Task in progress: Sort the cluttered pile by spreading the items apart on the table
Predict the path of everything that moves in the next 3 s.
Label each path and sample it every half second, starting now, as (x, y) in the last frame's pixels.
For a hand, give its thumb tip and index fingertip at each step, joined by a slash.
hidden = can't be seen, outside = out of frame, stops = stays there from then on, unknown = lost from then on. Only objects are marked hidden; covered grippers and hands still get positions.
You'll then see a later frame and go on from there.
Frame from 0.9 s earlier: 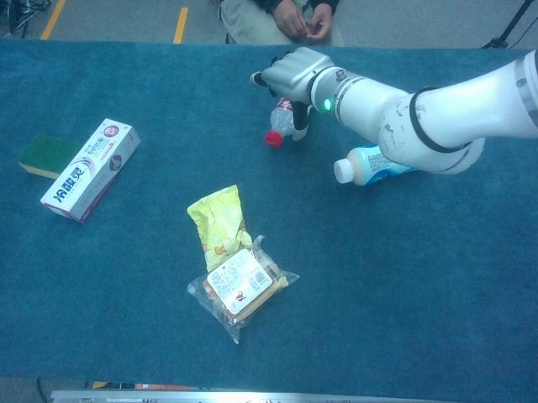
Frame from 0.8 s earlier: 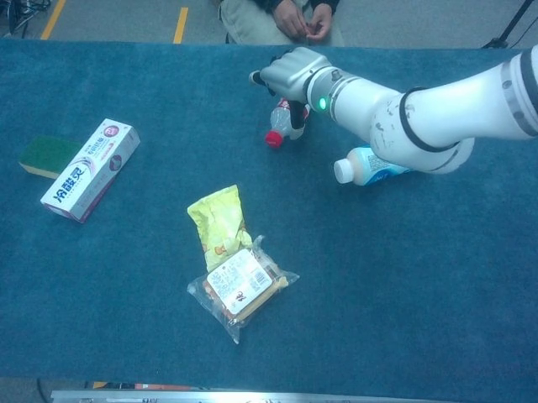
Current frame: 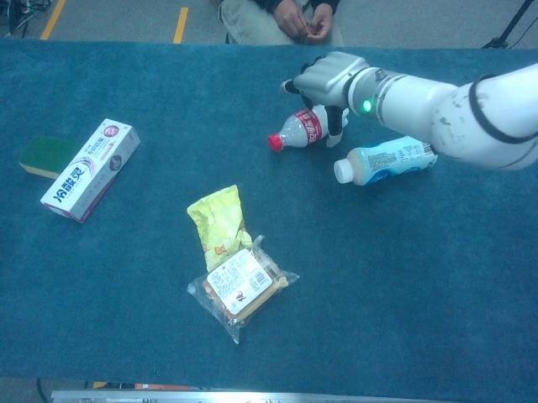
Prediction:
clear cola bottle with red cap: (309, 127) (309, 127) (332, 137) (335, 137) (331, 134) stops
five-fingered robot hand: (330, 144)/(282, 87) (315, 146)/(270, 87) (328, 160)/(282, 106) (350, 143)/(304, 80) (420, 115)/(387, 26) outside outside
human hand on the right: (313, 28)/(309, 37) (313, 28)/(309, 37) (313, 28)/(308, 37) (313, 28)/(308, 37) (312, 29)/(308, 38) (309, 22)/(303, 38) (302, 12)/(295, 38)

